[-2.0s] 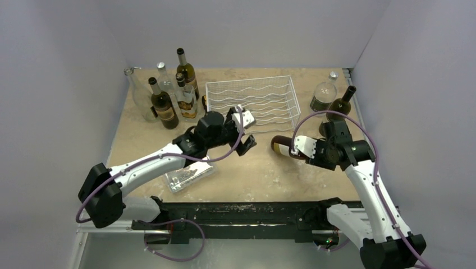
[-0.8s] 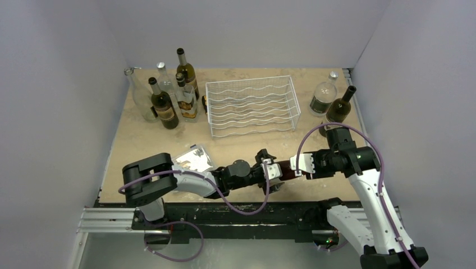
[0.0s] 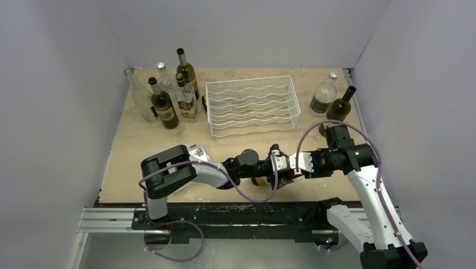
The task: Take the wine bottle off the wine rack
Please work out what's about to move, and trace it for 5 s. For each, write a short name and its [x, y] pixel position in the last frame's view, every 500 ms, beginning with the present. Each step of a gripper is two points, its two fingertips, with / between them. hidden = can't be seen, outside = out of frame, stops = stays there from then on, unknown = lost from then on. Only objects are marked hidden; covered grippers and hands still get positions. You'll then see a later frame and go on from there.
gold-capped wine bottle: [277, 173] [277, 172] [274, 169] [269, 164] [267, 162] [266, 159] [265, 157] [265, 157] [266, 158] stops
robot's left gripper: [290, 159]/[294, 181] [292, 162]/[294, 179] [288, 160]/[291, 176] [279, 154]/[284, 169] [275, 152]/[280, 167] [270, 150]/[277, 165] [268, 149]/[276, 163] [268, 149]/[276, 163] [269, 151]/[277, 164] [271, 152]/[278, 164] [272, 145]/[281, 163]
robot's right gripper: [311, 171]/[310, 162] [312, 170]/[310, 160] [309, 168]/[308, 158] [298, 159]/[301, 139] [286, 147]/[296, 128] [297, 126]/[312, 119] [296, 128]/[307, 127] [295, 128]/[306, 130] [294, 129]/[301, 131] stops

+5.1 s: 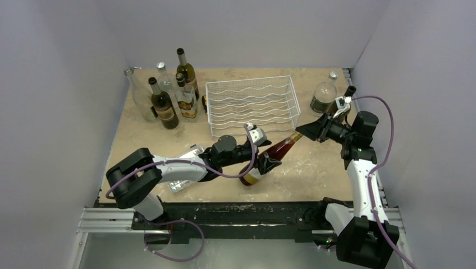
gold-capped wine bottle: [269, 159] [280, 151] [303, 139] [313, 132] [315, 129] stops
robot's left gripper: [272, 144]/[281, 162] [258, 146]/[268, 165] [231, 148]/[244, 168] [217, 152]/[230, 170] [213, 154]/[227, 171] [211, 155]/[226, 171] [210, 157]/[224, 172] [203, 149]/[219, 163] [198, 138]/[216, 149] [193, 133]/[210, 140] [192, 130]/[204, 130]
robot's right gripper: [298, 127]/[300, 127] [305, 118]/[308, 117] [320, 105]/[326, 103] [323, 100]/[329, 98] [325, 96]/[330, 94] [324, 92]/[337, 86] [322, 91]/[345, 78] [315, 104]/[338, 88] [304, 126]/[322, 110] [304, 133]/[322, 117] [305, 132]/[325, 118]

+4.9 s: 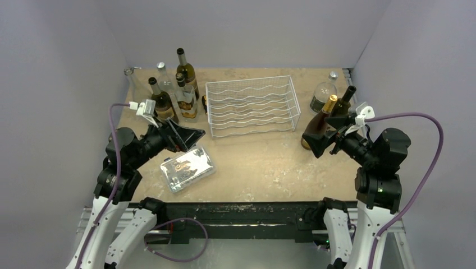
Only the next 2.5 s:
robot's left gripper: [191, 129]/[204, 130] [184, 140]/[198, 134] [151, 151]/[172, 142] [156, 153]/[178, 154] [162, 150]/[184, 152] [164, 149]/[185, 152]

